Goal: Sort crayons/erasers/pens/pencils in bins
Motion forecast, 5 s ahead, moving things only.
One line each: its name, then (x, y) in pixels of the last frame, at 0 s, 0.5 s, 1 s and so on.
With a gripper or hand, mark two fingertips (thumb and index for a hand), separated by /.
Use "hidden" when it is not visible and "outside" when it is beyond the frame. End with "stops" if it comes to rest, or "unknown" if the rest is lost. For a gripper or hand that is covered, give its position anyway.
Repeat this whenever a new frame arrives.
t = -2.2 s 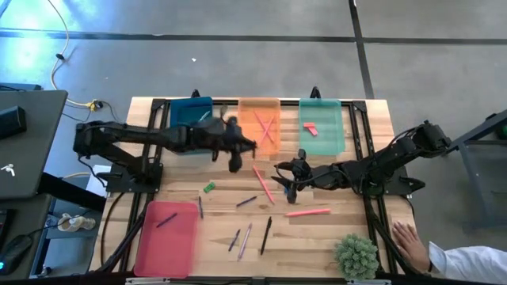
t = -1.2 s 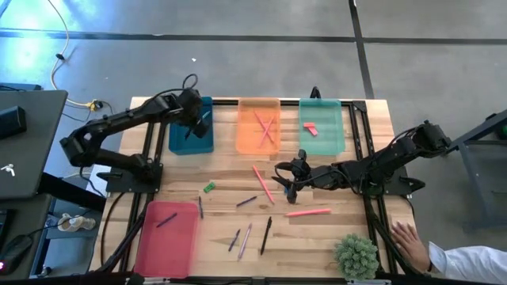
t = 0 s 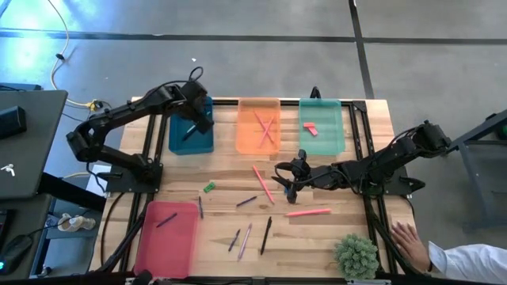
green eraser: (209, 187) (209, 187) hidden hidden hidden hidden hidden hidden hidden hidden (248, 183)
robot's left gripper: (198, 114)/(204, 120) (199, 141)/(204, 148) (202, 168)/(206, 176) (206, 180)/(211, 187) (205, 180)/(210, 187) (206, 182)/(211, 189) (204, 182)/(210, 189) (206, 185)/(208, 189) (209, 186)/(210, 188) (218, 185)/(219, 187) (252, 185)/(252, 187)

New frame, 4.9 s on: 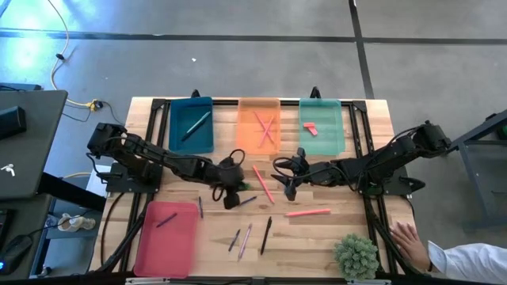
green eraser: (246, 186) (254, 170) (257, 160) (258, 157) (260, 151) (260, 150) (261, 150) (261, 150) hidden hidden hidden
robot's left gripper: (246, 186)/(246, 188) (258, 170)/(258, 173) (257, 159)/(258, 161) (257, 156)/(258, 159) (260, 150)/(261, 153) (260, 149)/(261, 152) (260, 149)/(261, 152) (260, 150)/(262, 155) (255, 148)/(259, 158) (252, 156)/(255, 167) (254, 161)/(256, 171)
robot's right gripper: (271, 175)/(274, 166) (271, 170)/(275, 163) (268, 156)/(272, 149) (265, 155)/(270, 148) (261, 155)/(266, 147) (259, 150)/(263, 145) (260, 148)/(260, 148) (261, 149)/(261, 149) (268, 148)/(268, 148) (295, 132)/(295, 131) (312, 127)/(312, 127)

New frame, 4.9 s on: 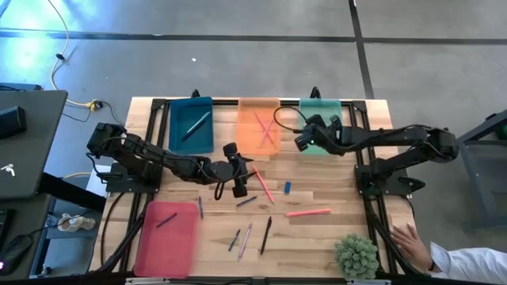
robot's left gripper: (254, 161)/(256, 171) (254, 161)/(256, 172) (252, 168)/(254, 179) (241, 173)/(242, 183) (227, 178)/(229, 188) (202, 168)/(201, 178) (197, 180)/(198, 188) (195, 191)/(196, 192) (197, 196)/(198, 196) stops
robot's right gripper: (309, 126)/(309, 126) (317, 133)/(317, 133) (315, 136)/(316, 136) (316, 134)/(320, 132) (318, 132)/(323, 130) (318, 132)/(323, 130) (317, 132)/(323, 129) (313, 134)/(318, 131) (310, 137)/(315, 133) stops

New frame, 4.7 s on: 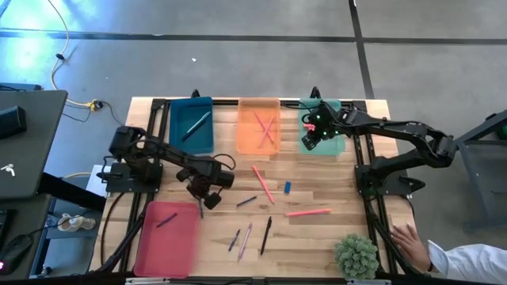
dark gray crayon: (200, 207) (204, 210) (208, 213) (212, 216) (212, 217) (212, 217) hidden hidden hidden hidden hidden
robot's left gripper: (195, 197)/(195, 197) (202, 201)/(202, 201) (212, 208)/(212, 208) (217, 211)/(217, 211) (227, 199)/(227, 199) (228, 190)/(229, 194) (226, 199)/(227, 206) (221, 214)/(221, 221) (218, 212)/(219, 219) (218, 211)/(220, 217) (219, 207)/(221, 213)

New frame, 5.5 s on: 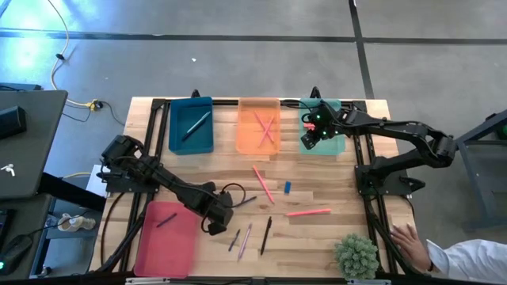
human hand: (398, 248)/(391, 231) (398, 248)/(391, 231) (398, 248)/(391, 231) (398, 248)/(391, 231) (398, 248)/(391, 231) (398, 248)/(391, 231) (398, 248)/(391, 231) (398, 248)/(391, 231) (401, 251)/(392, 234) (403, 255)/(394, 237) (422, 270)/(415, 253)
robot's left gripper: (220, 209)/(220, 209) (221, 209)/(221, 209) (223, 208)/(223, 208) (209, 195)/(209, 195) (181, 207)/(181, 207) (175, 218)/(175, 218) (172, 214)/(174, 218) (172, 214)/(175, 218) (181, 207)/(184, 211) (187, 200)/(190, 204) (198, 201)/(200, 206)
robot's right gripper: (306, 137)/(311, 133) (306, 137)/(311, 133) (307, 137)/(311, 133) (306, 138)/(310, 134) (304, 140)/(308, 137) (302, 139)/(307, 135) (293, 143)/(297, 138) (297, 169)/(299, 163) (313, 192)/(315, 185) (324, 201)/(325, 193) (326, 206)/(327, 198)

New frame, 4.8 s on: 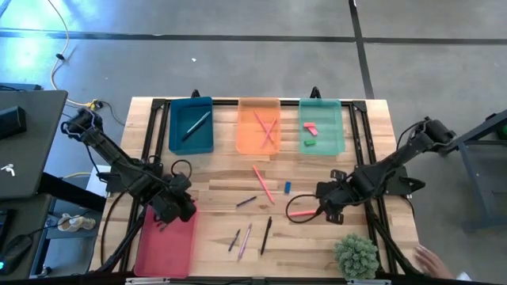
pink pencil: (308, 212) (308, 212) (308, 212) (308, 212) (308, 212) (308, 212) (305, 215) (287, 202) (260, 177) (260, 146) (260, 116)
robot's left gripper: (191, 197)/(194, 201) (203, 206)/(205, 210) (203, 206)/(205, 211) (204, 206)/(206, 211) (204, 206)/(206, 211) (204, 206)/(206, 211) (205, 204)/(207, 209) (211, 190)/(213, 196) (222, 169)/(223, 175) (226, 162)/(227, 168) (226, 160)/(228, 166)
robot's right gripper: (325, 204)/(326, 196) (326, 208)/(326, 201) (327, 215)/(327, 208) (327, 213)/(327, 206) (326, 213)/(326, 210) (326, 212)/(326, 212) (327, 214)/(327, 214) (305, 222)/(305, 222) (268, 181)/(268, 181) (263, 121)/(263, 121) (261, 125)/(261, 125)

